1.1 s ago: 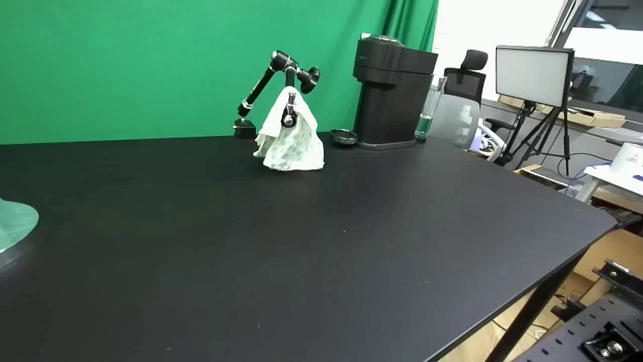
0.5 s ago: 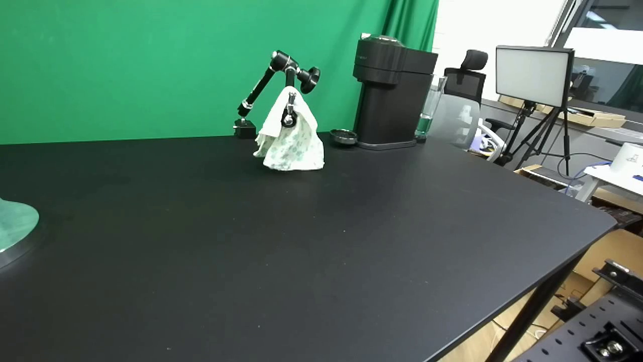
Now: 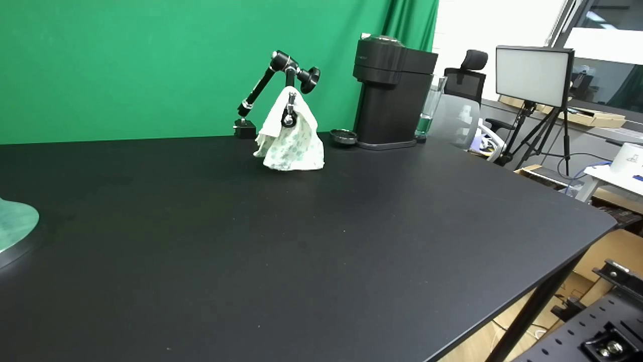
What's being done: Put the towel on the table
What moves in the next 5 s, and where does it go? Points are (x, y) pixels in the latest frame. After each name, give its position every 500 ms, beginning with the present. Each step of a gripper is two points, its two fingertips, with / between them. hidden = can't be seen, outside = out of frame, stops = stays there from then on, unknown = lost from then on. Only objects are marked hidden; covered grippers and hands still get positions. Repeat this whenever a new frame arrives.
gripper: outside (409, 15)/(362, 16) (358, 39)/(317, 39) (329, 56)/(287, 55) (322, 73)/(279, 73) (317, 90)/(273, 89) (308, 99)/(285, 97) (299, 98)/(299, 98) (304, 98)/(295, 97) (317, 95)/(285, 90) (313, 103)/(283, 99)

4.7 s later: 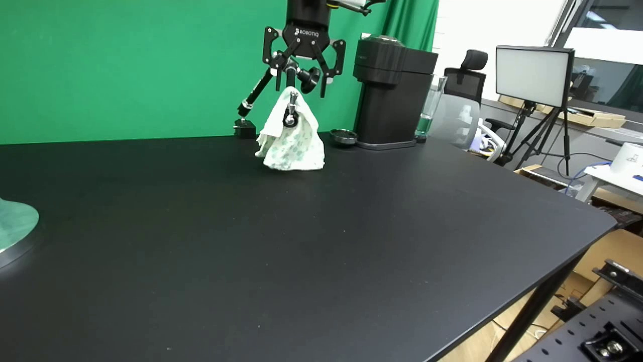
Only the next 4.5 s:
white towel with green pattern: (291, 135) (291, 135) (291, 134) (291, 126) (295, 104) (269, 103) (223, 127) (212, 156) (202, 185) (196, 201)
gripper: (320, 97)/(280, 91) (307, 105)/(286, 102) (293, 101)/(292, 101) (295, 93)/(294, 93) (301, 56)/(301, 56) (258, 36)/(257, 36) (221, 67)/(219, 67) (242, 94)/(209, 100) (261, 72)/(211, 90) unknown

